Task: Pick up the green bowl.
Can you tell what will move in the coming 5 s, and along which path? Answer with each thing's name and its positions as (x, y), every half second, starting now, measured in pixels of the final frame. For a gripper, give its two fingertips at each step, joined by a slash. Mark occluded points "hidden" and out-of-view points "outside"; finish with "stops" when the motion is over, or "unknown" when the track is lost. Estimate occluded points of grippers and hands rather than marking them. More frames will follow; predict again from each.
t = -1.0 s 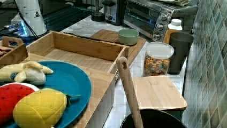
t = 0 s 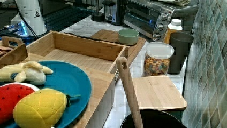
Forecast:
green bowl: (128, 37) (128, 37) (128, 37) (128, 37) (128, 37) (127, 37) (127, 36) (127, 36) (127, 36) (128, 36) (121, 32)
black robot gripper: outside outside outside outside (120, 22)/(138, 21) (111, 29)/(129, 28) (101, 36)/(119, 35) (109, 37)/(121, 36) (114, 38)/(122, 37) (117, 38)/(120, 37) (110, 34)/(113, 33)

